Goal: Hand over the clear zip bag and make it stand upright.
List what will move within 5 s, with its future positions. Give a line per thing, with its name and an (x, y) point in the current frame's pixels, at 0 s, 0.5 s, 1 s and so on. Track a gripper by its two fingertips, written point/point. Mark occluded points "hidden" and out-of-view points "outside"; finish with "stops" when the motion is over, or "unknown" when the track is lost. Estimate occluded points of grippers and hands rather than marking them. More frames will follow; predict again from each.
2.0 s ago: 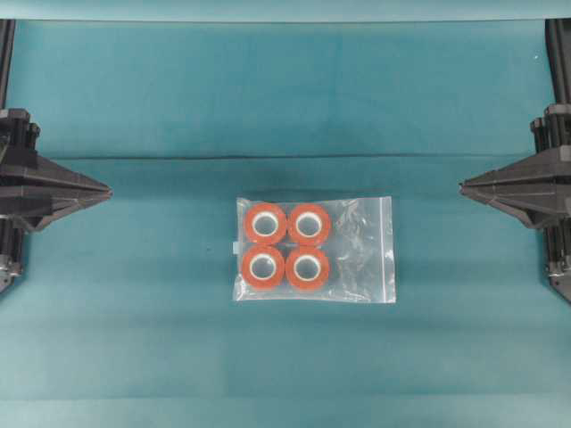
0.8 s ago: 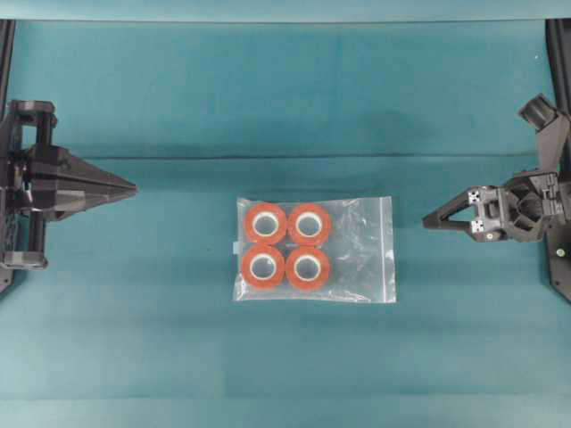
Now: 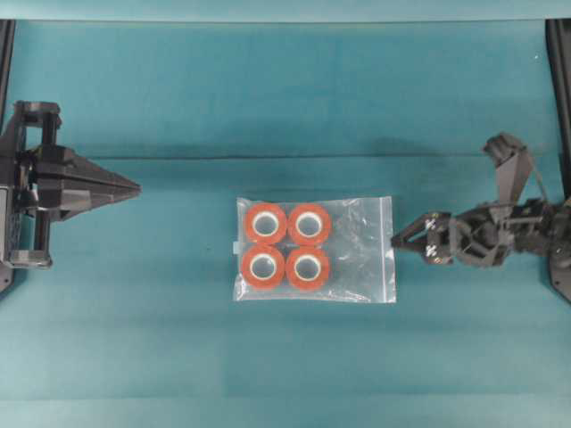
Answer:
clear zip bag with orange tape rolls: (314, 250) (314, 250) (314, 250) (313, 249) (312, 248) (313, 243) (324, 232) (328, 224) (314, 217) (310, 217) (306, 217)
robot's left gripper: (140, 189)/(140, 189) (140, 184)/(140, 184) (140, 183)/(140, 183) (139, 186)/(139, 186) (139, 186)/(139, 186) (135, 187)/(135, 187) (128, 185)/(128, 185) (114, 180)/(114, 180) (118, 145)/(114, 217) stops
robot's right gripper: (389, 239)/(419, 242) (372, 243)/(403, 246) (344, 250)/(377, 251) (354, 246)/(372, 247) (363, 241)/(366, 242) (340, 225)/(343, 224) (331, 214)/(333, 212) (318, 221)/(319, 218) (305, 210)/(305, 206) (297, 208)/(297, 204) (294, 201)/(294, 197)

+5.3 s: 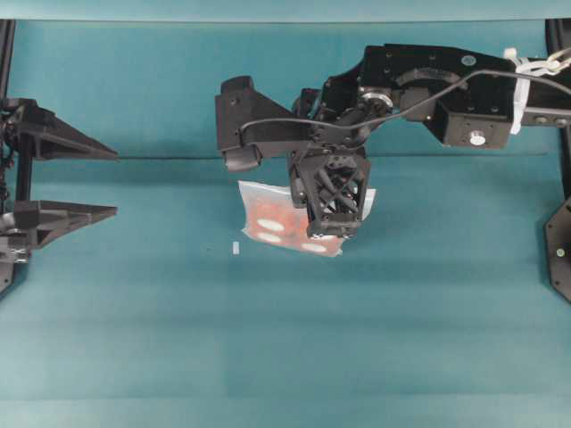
robot's left gripper: (120, 147)/(117, 216) (120, 146)/(118, 215) (120, 146)/(118, 215) (120, 146)/(118, 215) (120, 146)/(118, 215) (120, 146)/(118, 215) (150, 175)/(149, 237) (199, 196)/(202, 253) (242, 215)/(249, 267) (273, 220)/(283, 269) (283, 215)/(295, 262)

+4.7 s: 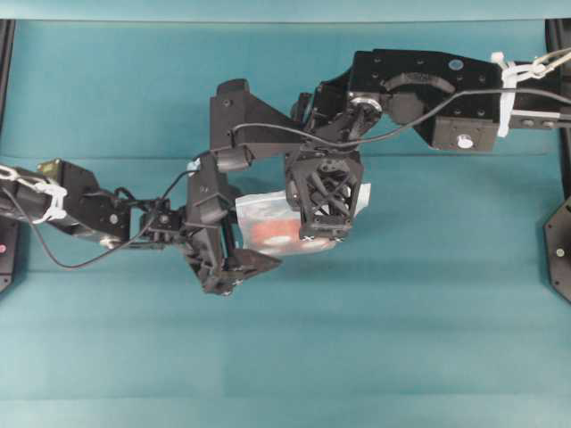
robot's left gripper: (278, 218)/(289, 266) (289, 219)/(298, 256) (295, 229)/(297, 243) (295, 232)/(297, 246) (292, 234)/(293, 248) stops
robot's right gripper: (294, 205)/(293, 201) (293, 205)/(293, 201) (294, 209)/(294, 205) (293, 212)/(293, 206) (300, 242)/(301, 185) (322, 222)/(326, 161) (353, 220)/(357, 157) (390, 215)/(393, 151) (395, 220)/(397, 155) stops

